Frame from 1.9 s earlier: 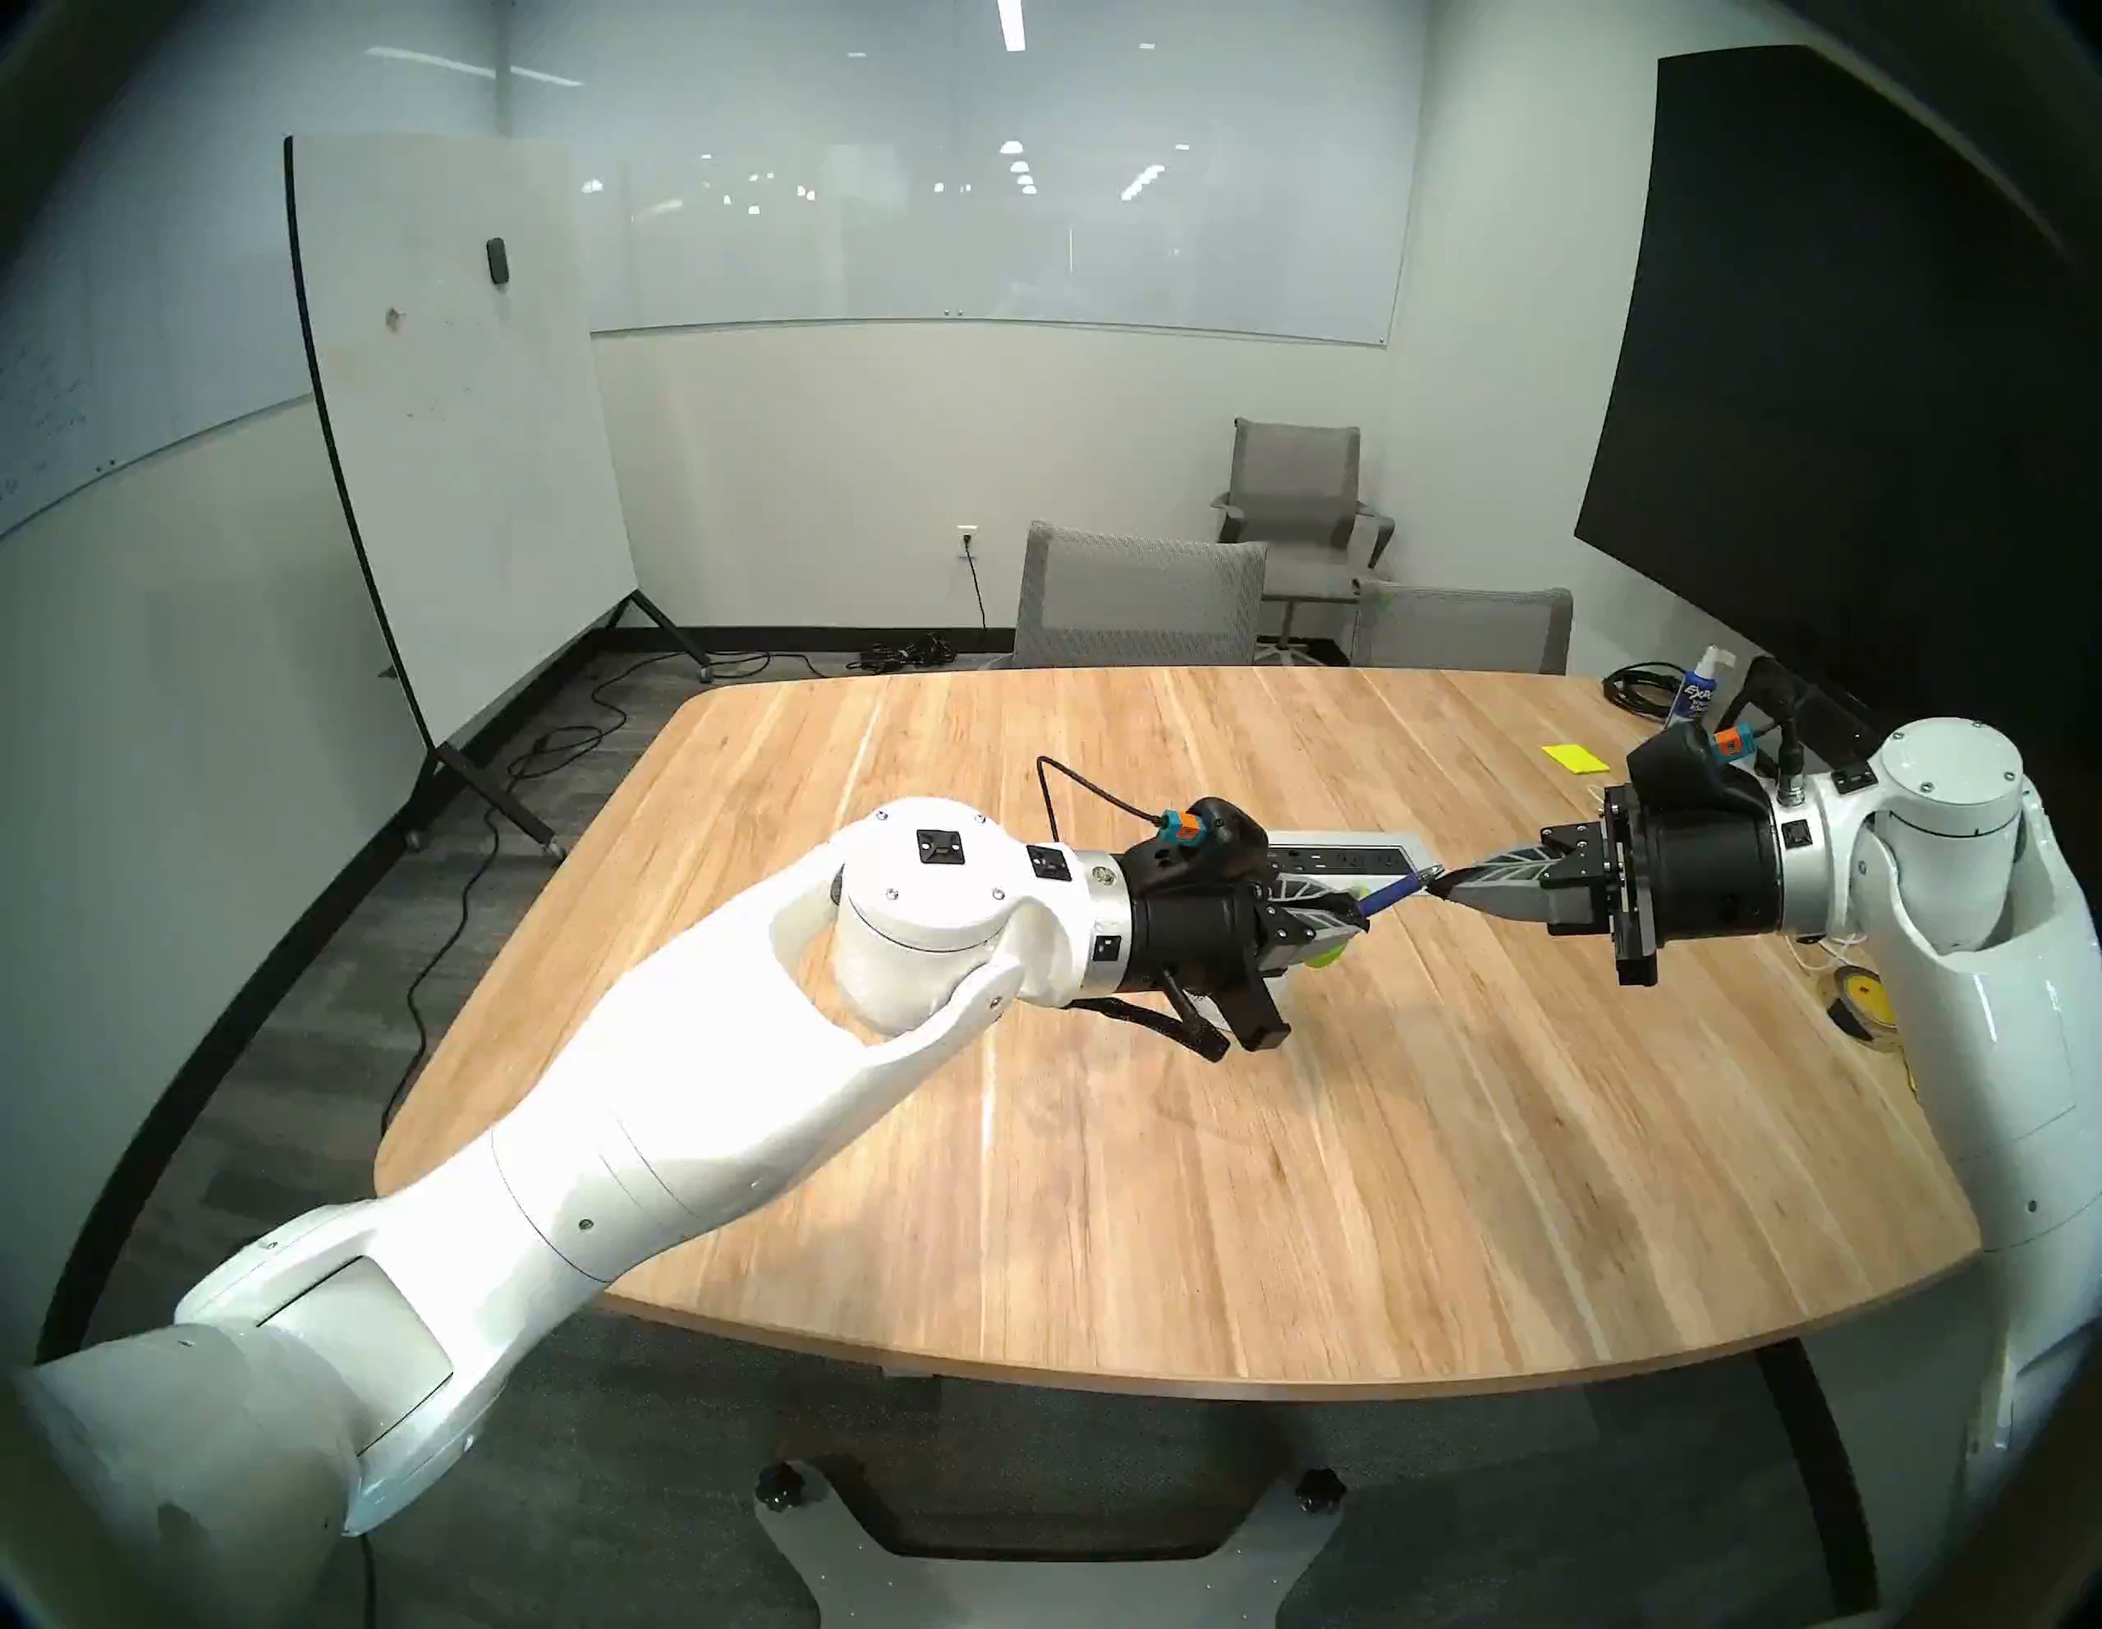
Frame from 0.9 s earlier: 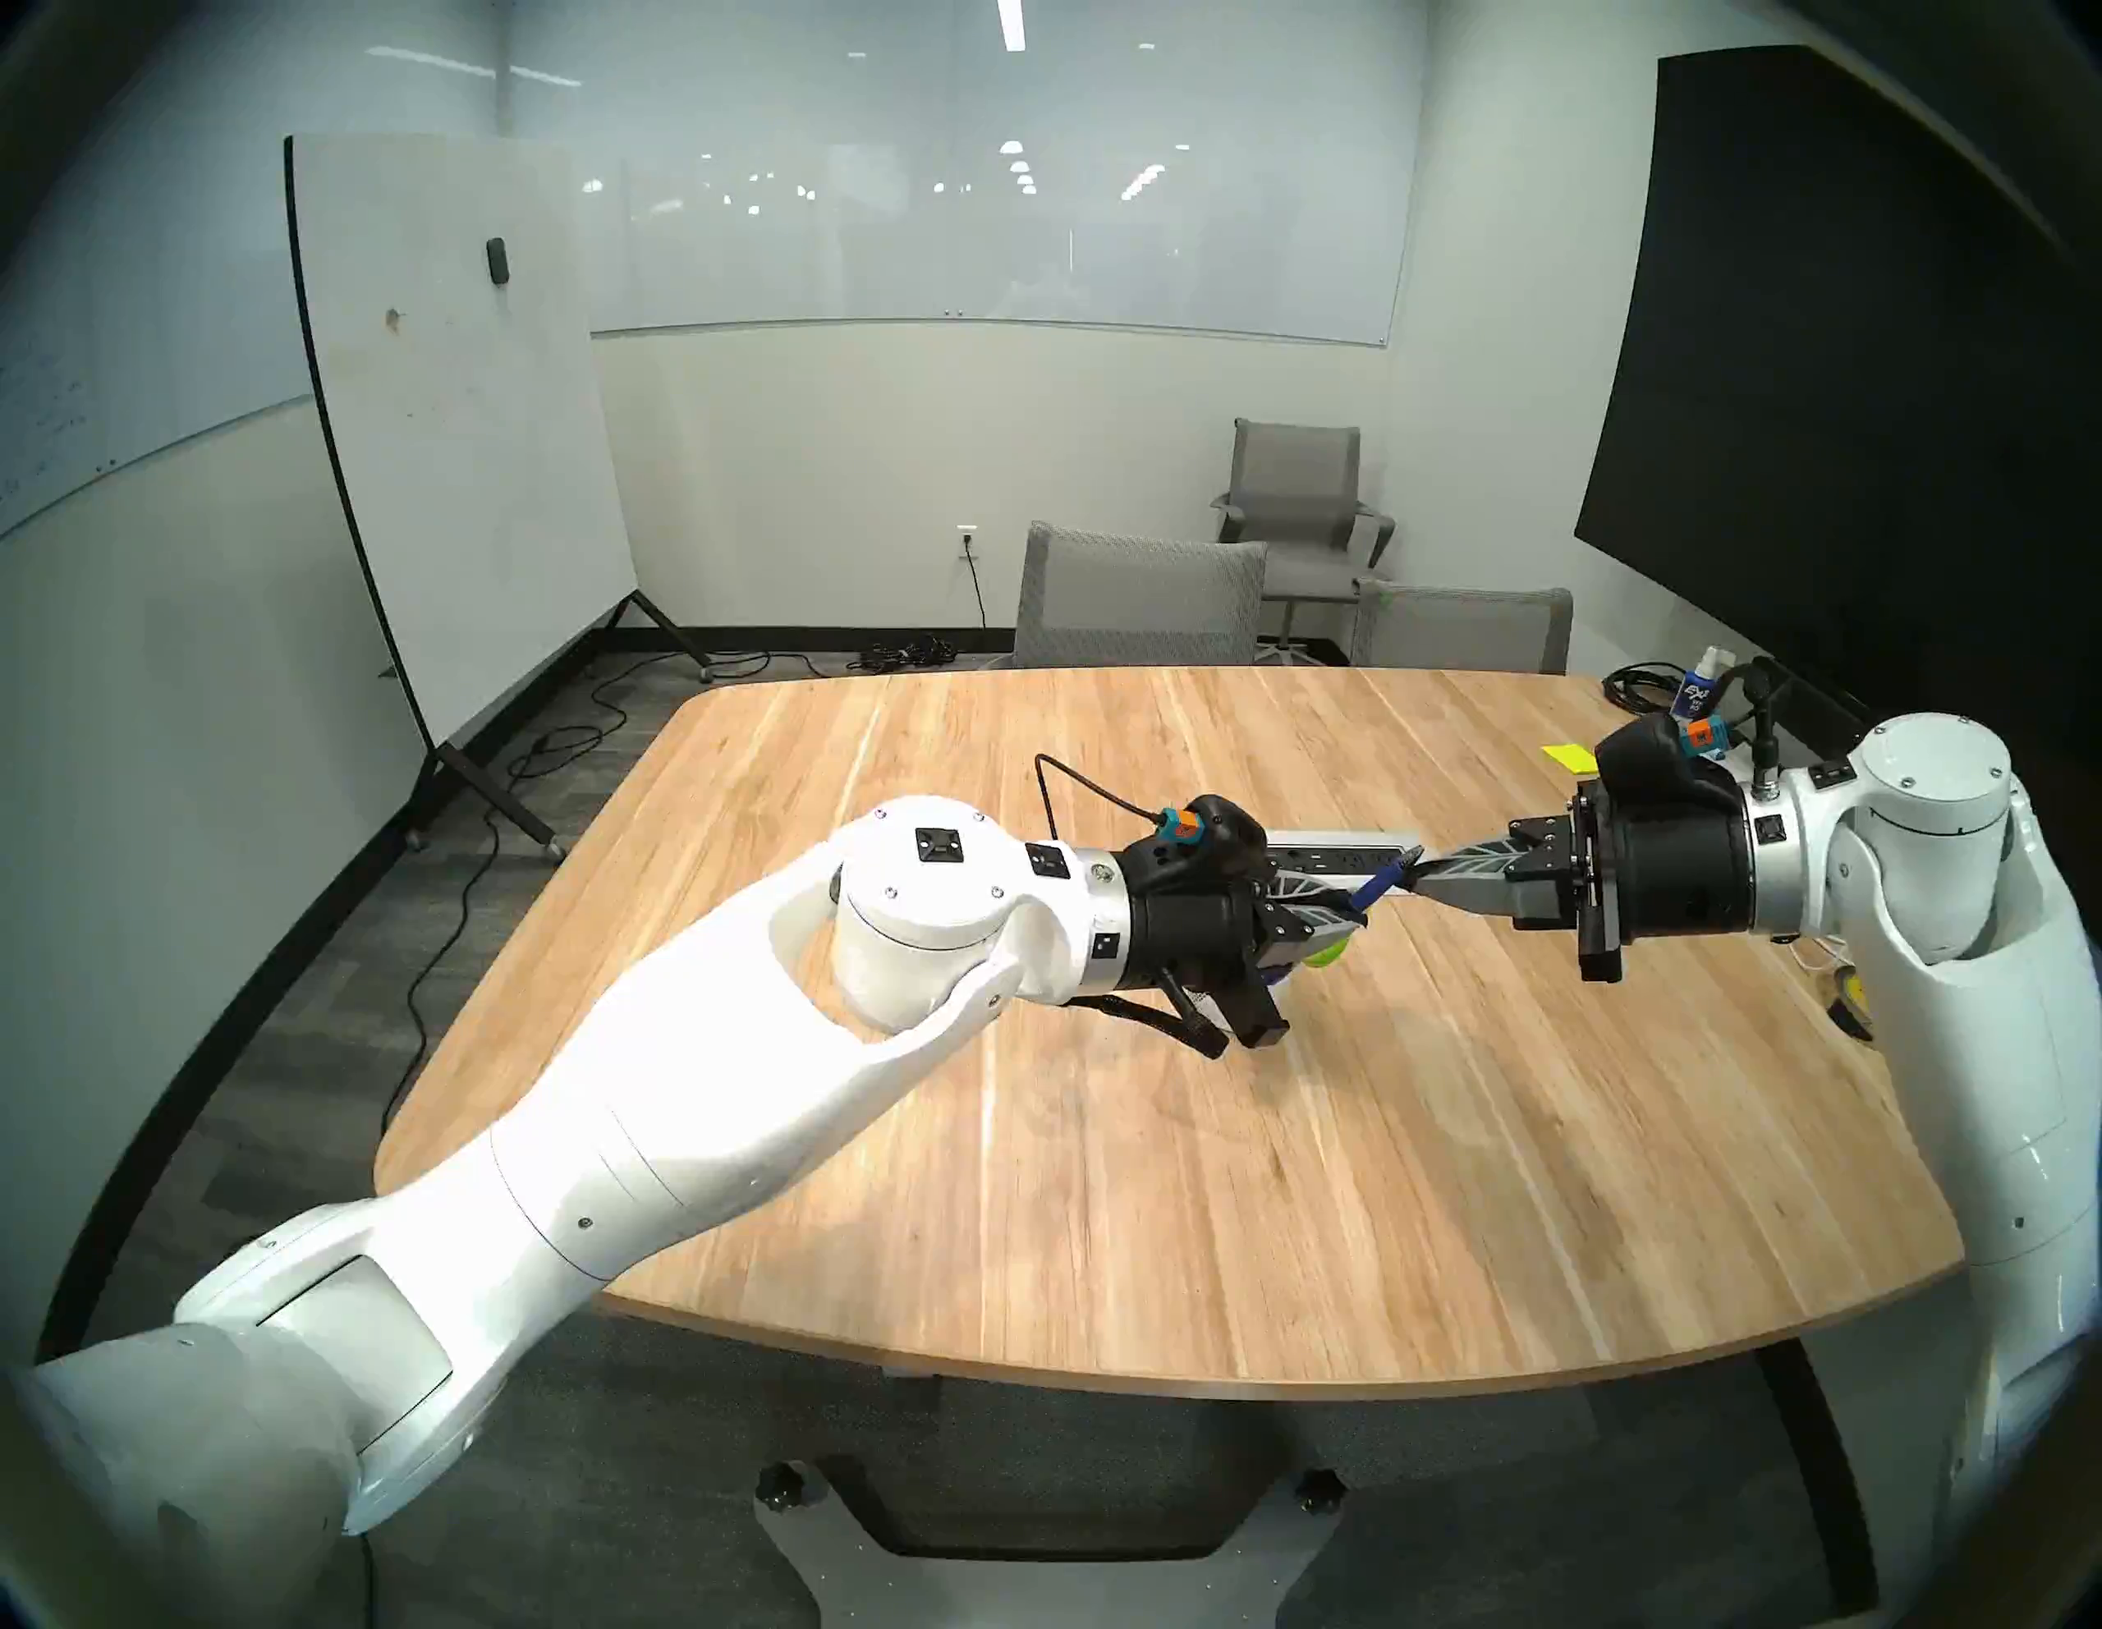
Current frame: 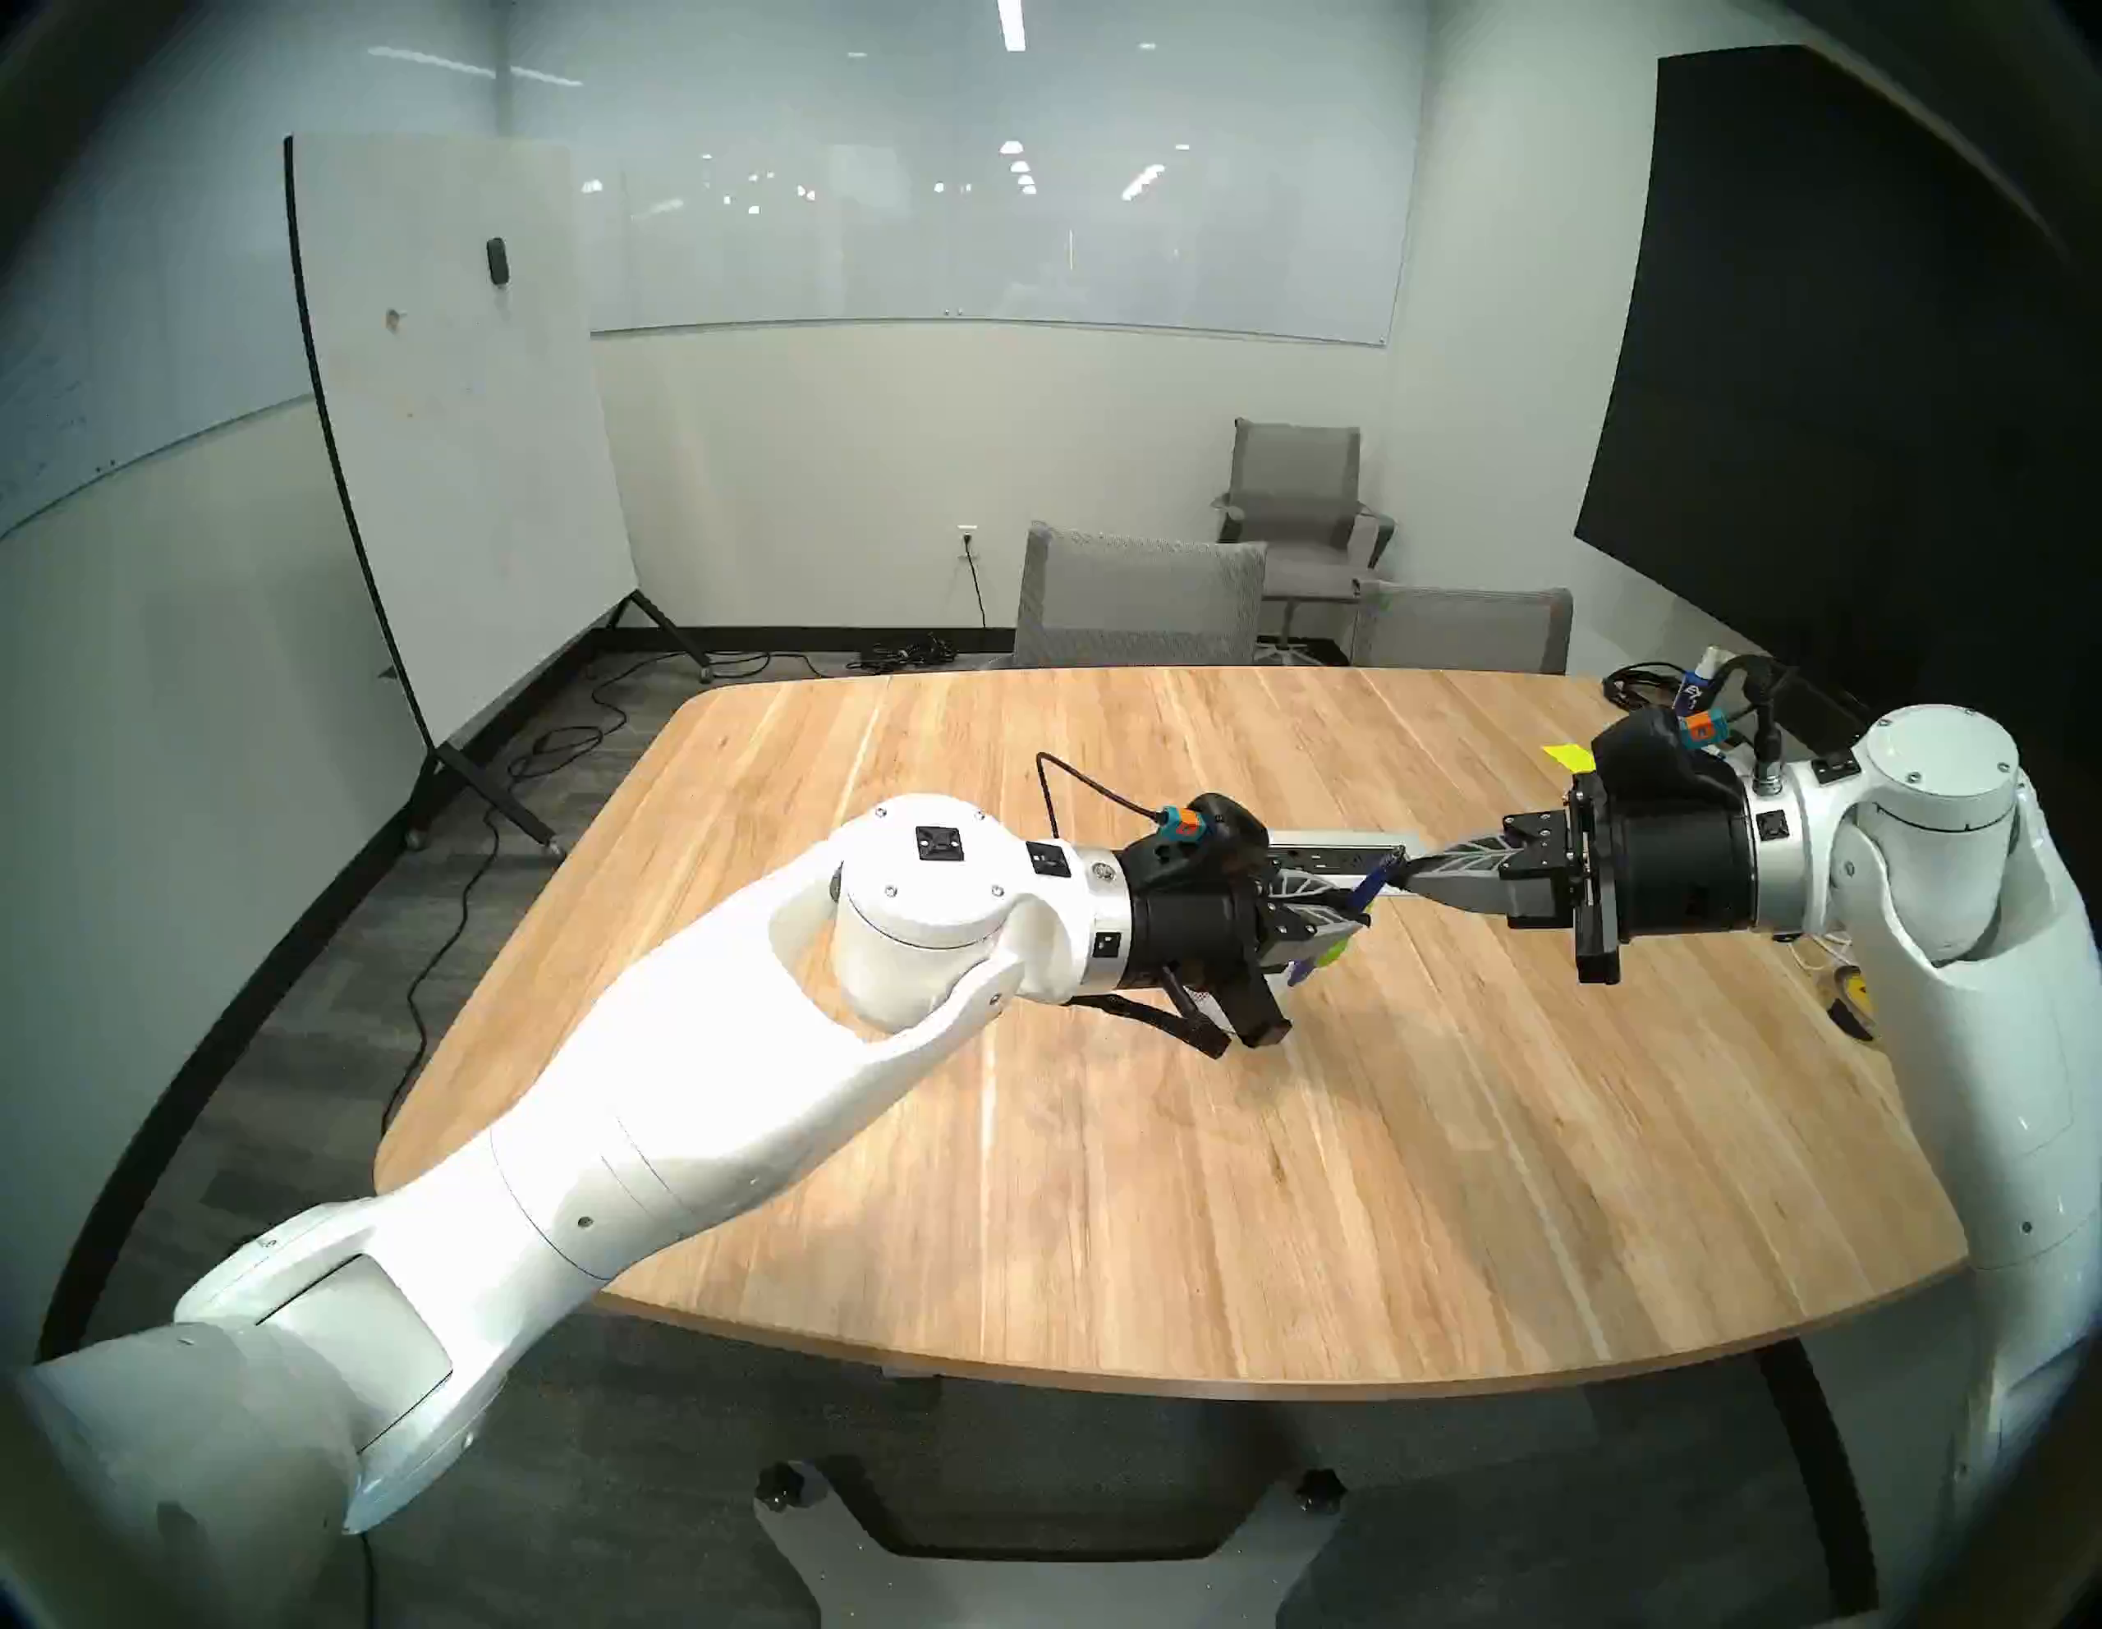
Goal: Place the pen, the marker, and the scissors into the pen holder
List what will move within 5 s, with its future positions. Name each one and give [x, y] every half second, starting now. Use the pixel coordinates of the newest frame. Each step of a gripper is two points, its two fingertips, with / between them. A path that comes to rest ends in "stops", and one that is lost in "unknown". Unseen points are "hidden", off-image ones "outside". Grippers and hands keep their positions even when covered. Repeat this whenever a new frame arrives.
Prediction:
blue pen: [1347, 916] [1347, 916] [1347, 916] [1328, 919] [1295, 906] [1274, 893] [1283, 883] [1290, 880] [1275, 885] [1251, 870] [1241, 857]
robot's left gripper: [1360, 905]/[1366, 915] [1361, 906]/[1366, 917] [1361, 907]/[1367, 917] [1357, 907]/[1363, 918] [1309, 892]/[1315, 901] [1284, 880]/[1289, 889] [1300, 872]/[1306, 880] [1307, 868]/[1313, 877] [1284, 876]/[1289, 884] [1267, 858]/[1273, 865] [1255, 844]/[1260, 850]
robot's right gripper: [1402, 879]/[1401, 882] [1422, 887]/[1421, 890] [1445, 892]/[1444, 895] [1455, 891]/[1454, 894] [1458, 896]/[1458, 899] [1461, 905]/[1460, 908] [1461, 909]/[1460, 912] [1468, 878]/[1454, 955] stops

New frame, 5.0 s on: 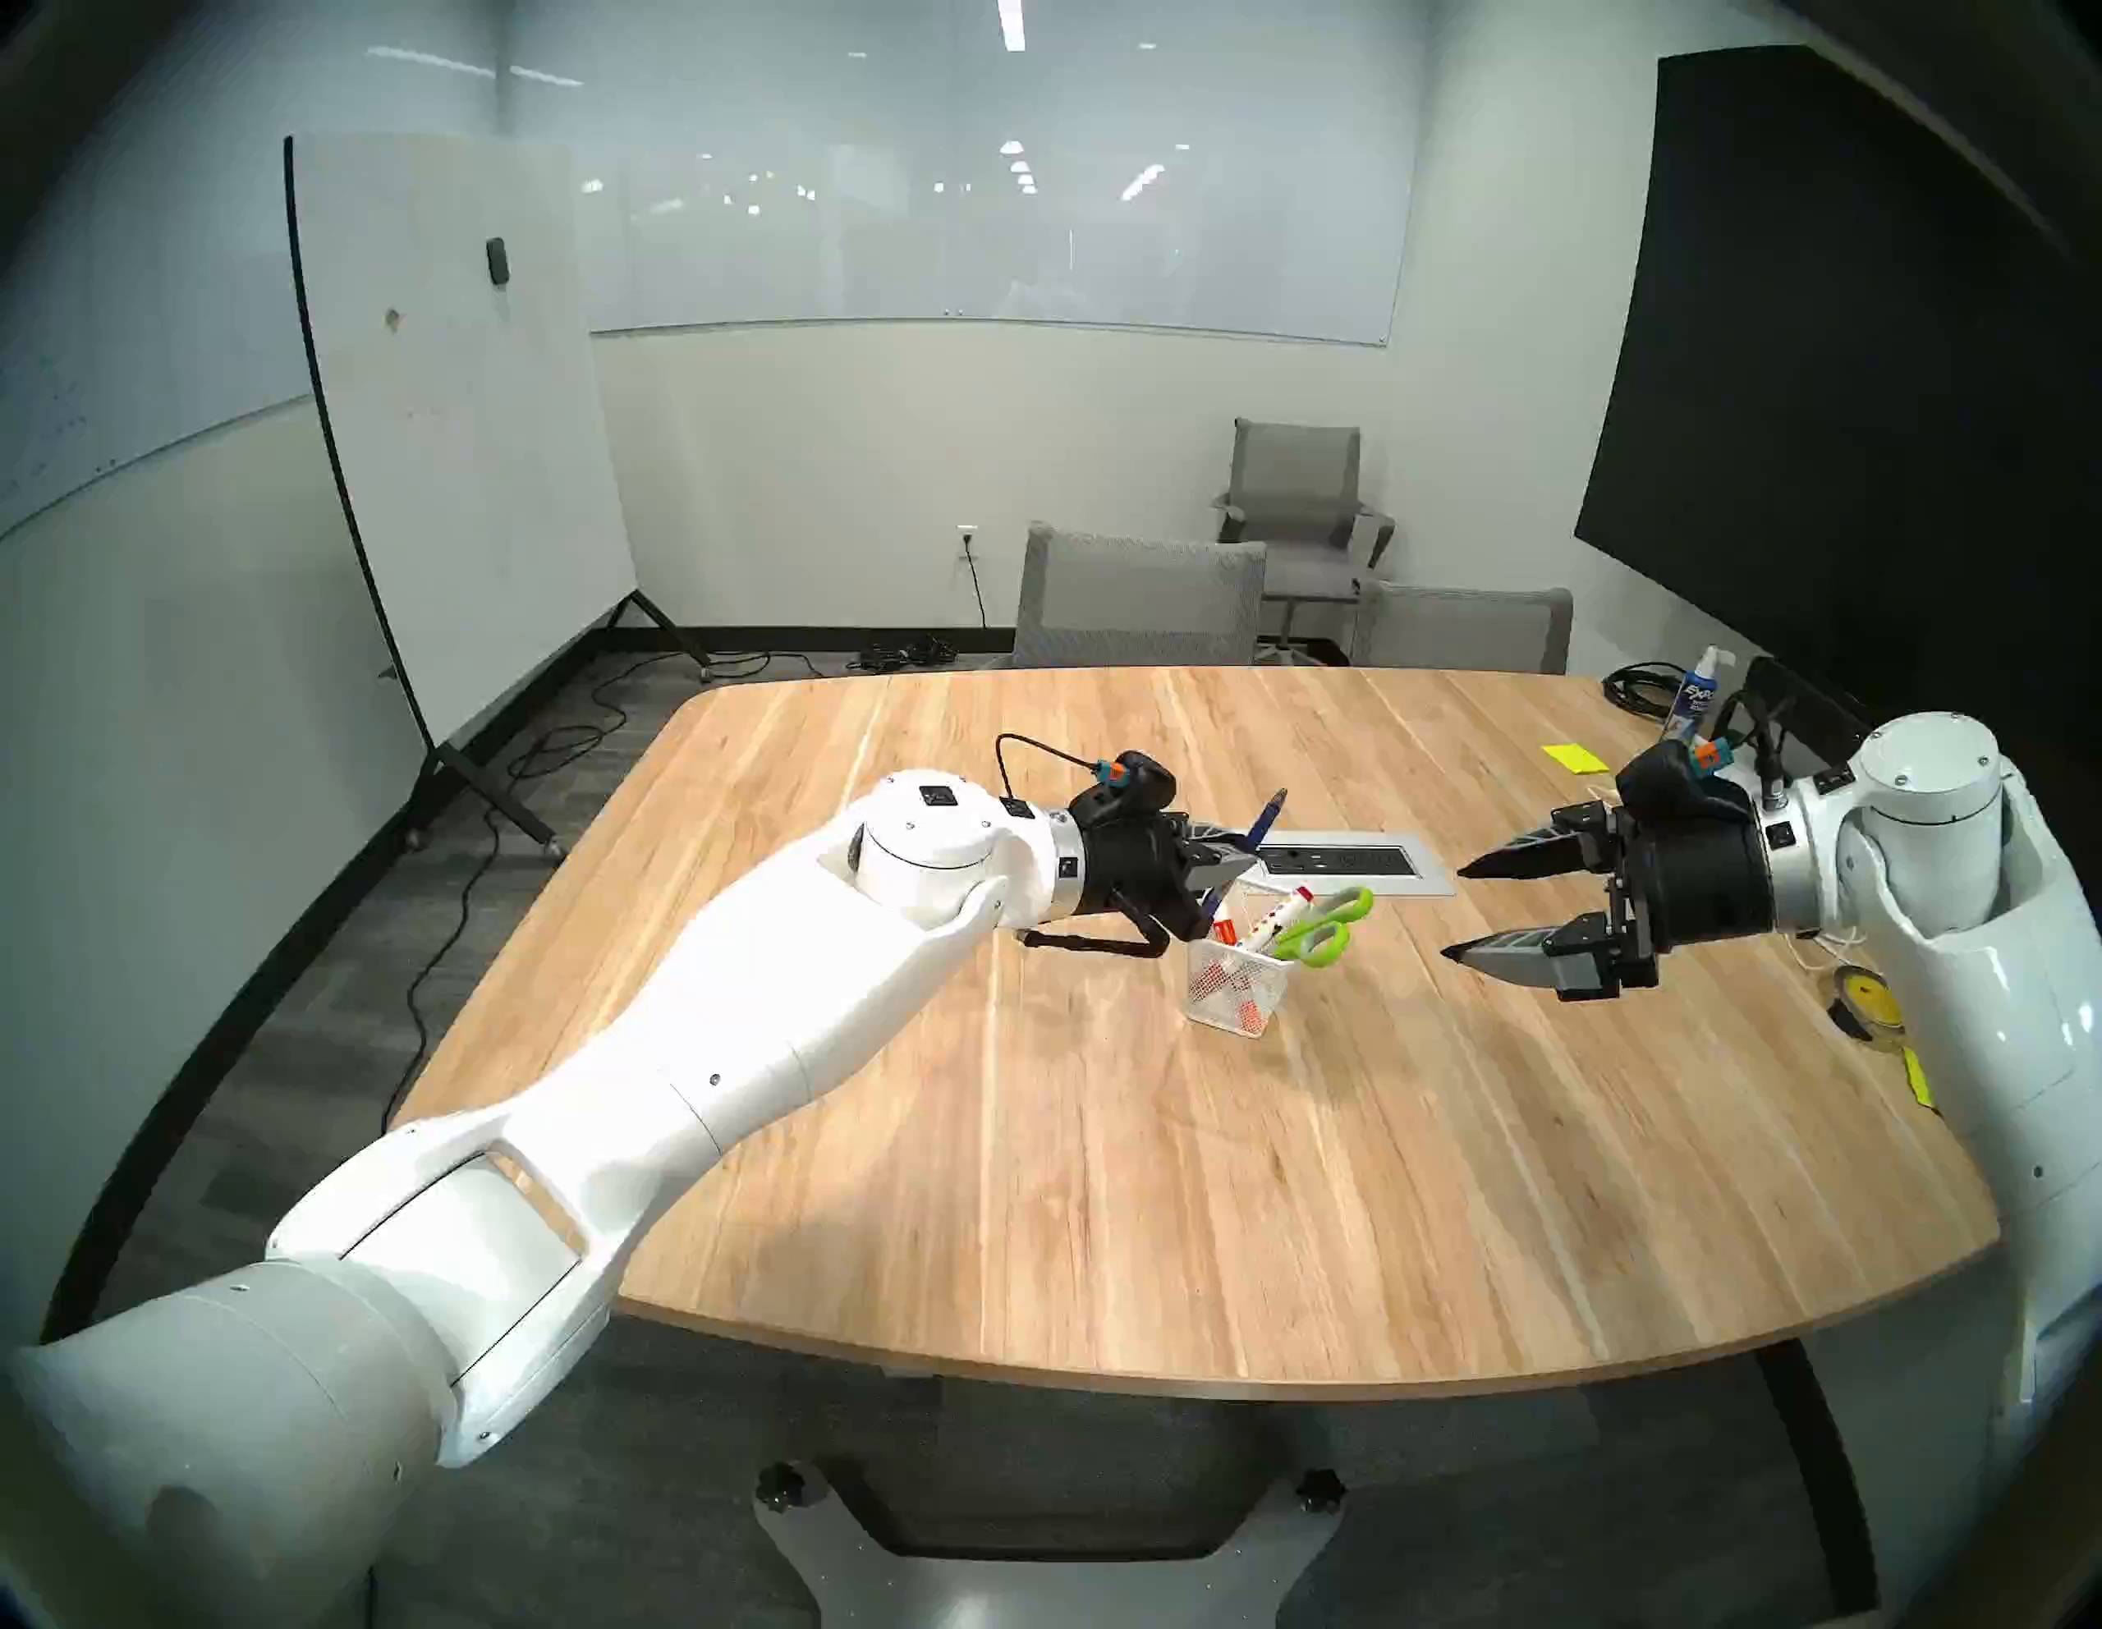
blue pen: [1241, 857] [1248, 851] [1238, 864] [1259, 866] [1260, 877] [1248, 897] [1245, 907] [1241, 920] [1239, 943] stops
robot's left gripper: [1255, 844]/[1260, 850] [1263, 837]/[1269, 842] [1251, 852]/[1256, 858] [1290, 846]/[1295, 852] [1264, 872]/[1270, 877] [1258, 885]/[1264, 890] [1259, 891]/[1264, 896] [1262, 900]/[1267, 905] [1266, 890]/[1281, 906] [1276, 864]/[1292, 884] [1280, 892]/[1301, 926]

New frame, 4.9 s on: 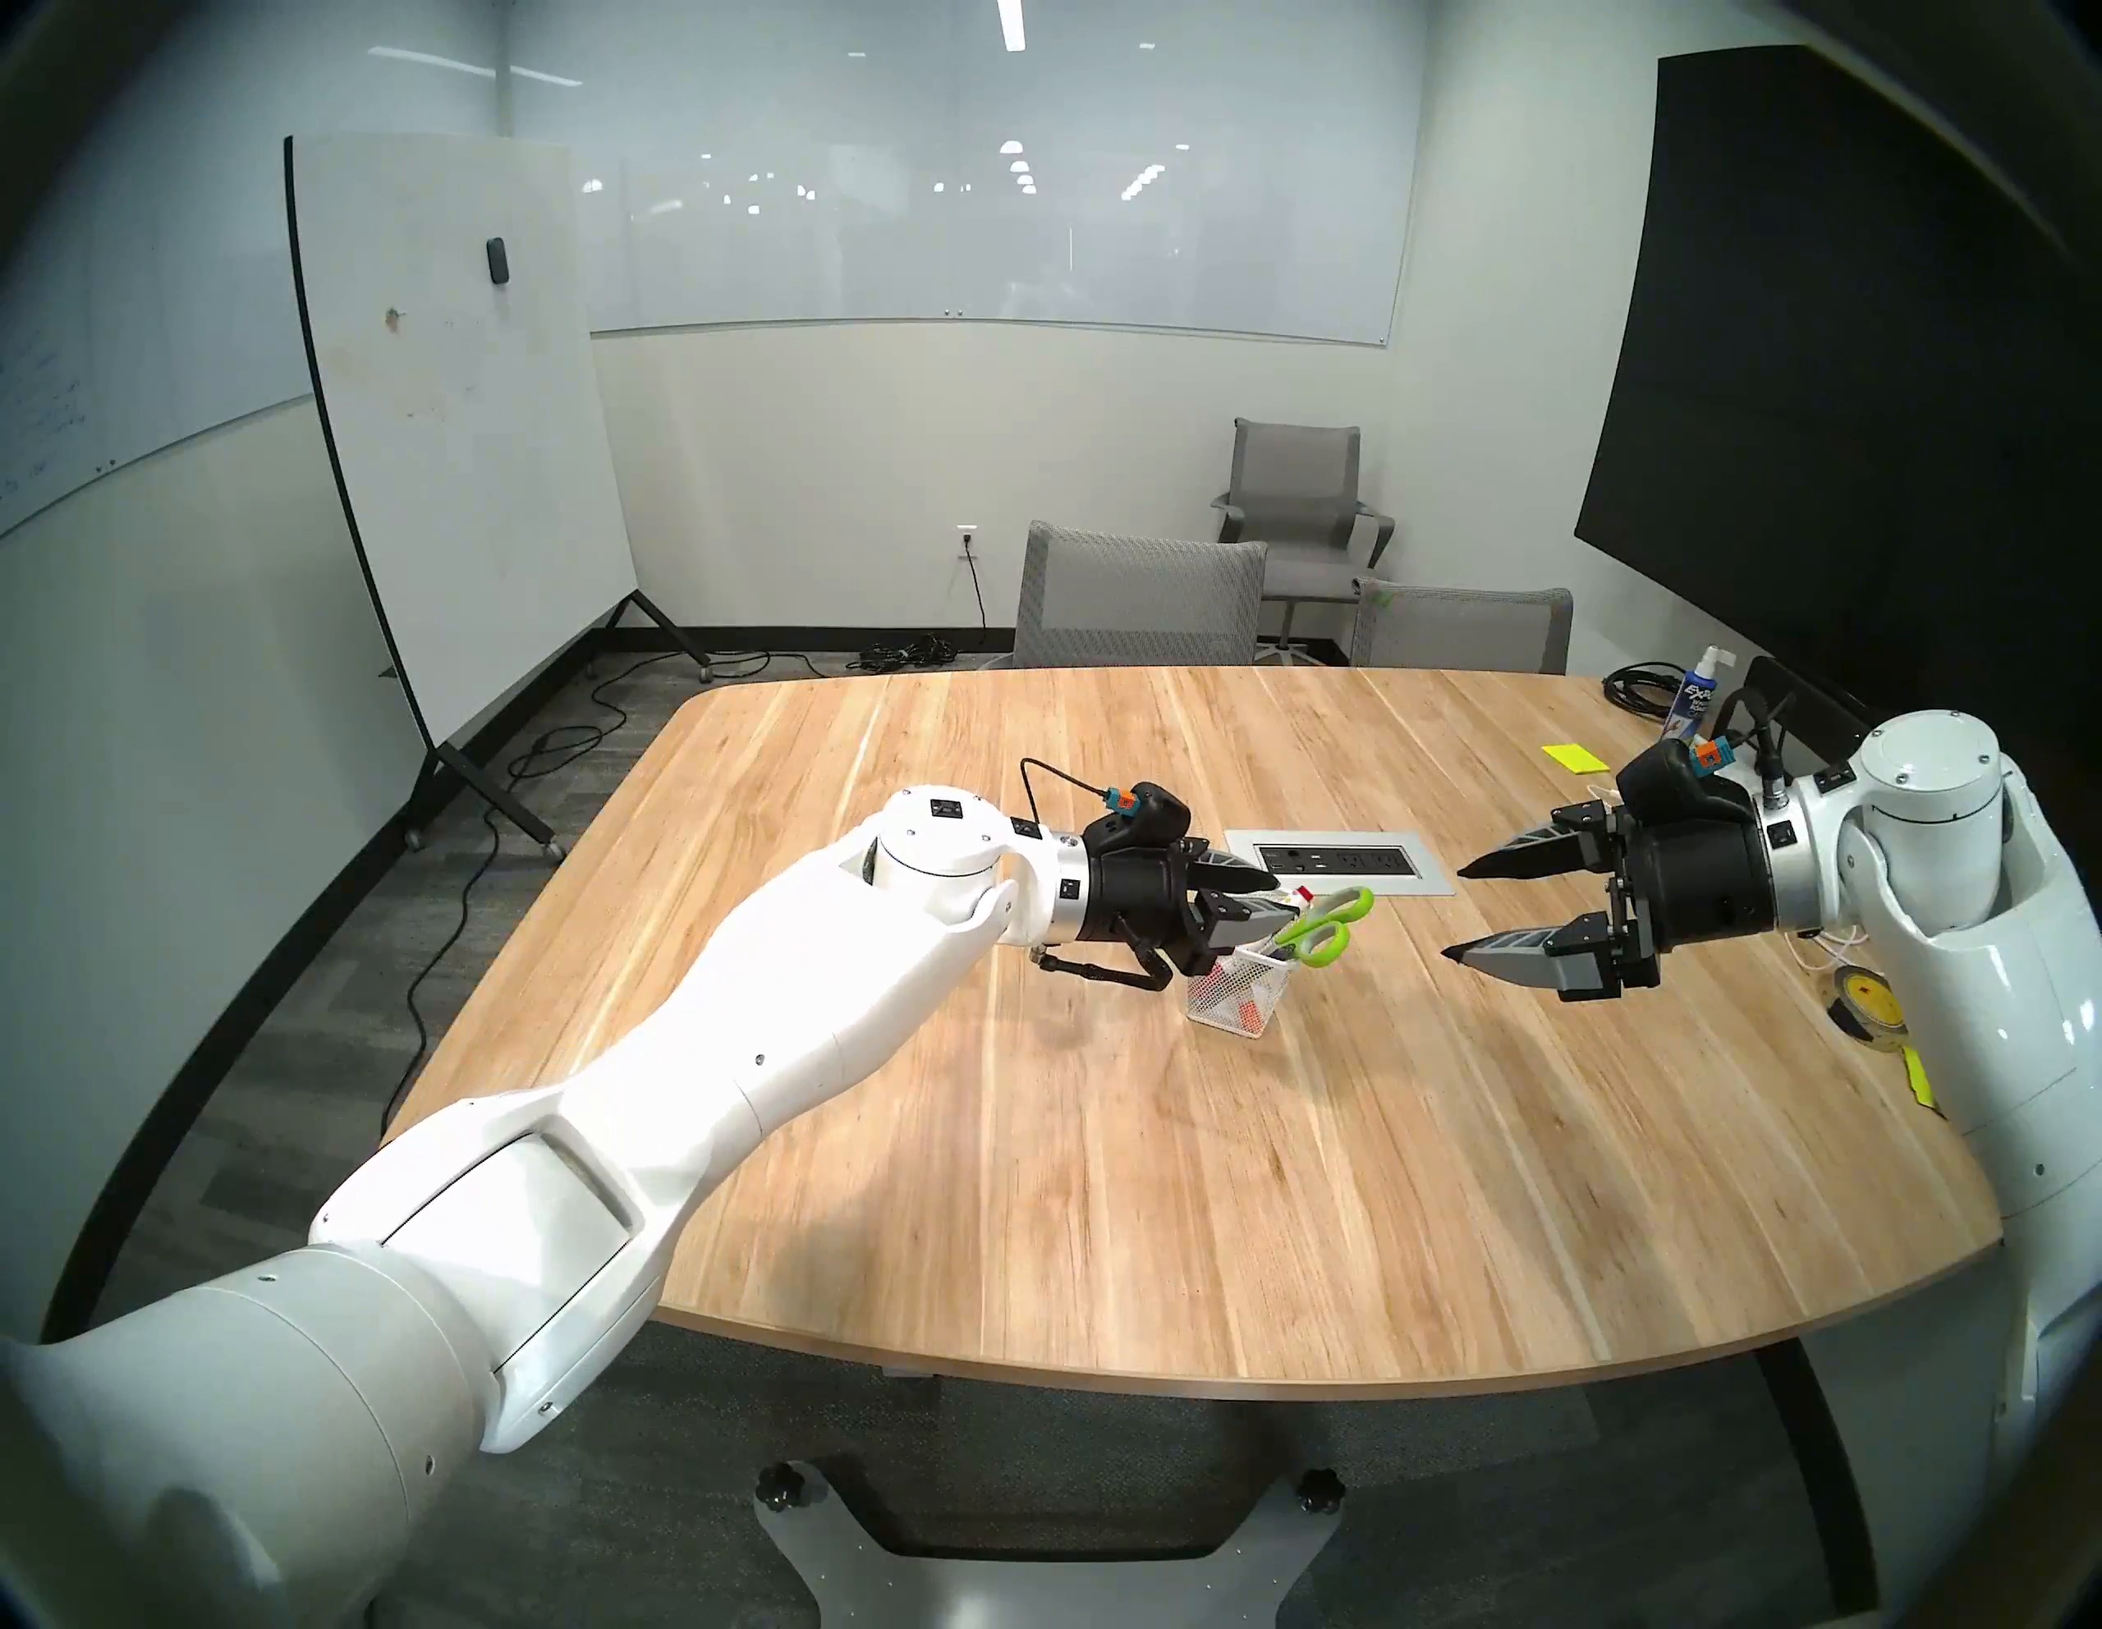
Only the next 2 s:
robot's left gripper: [1281, 879]/[1301, 909] [1272, 920]/[1299, 970] [1248, 934]/[1285, 1005] [1196, 976]/[1240, 1043] [1088, 993]/[1146, 1050]

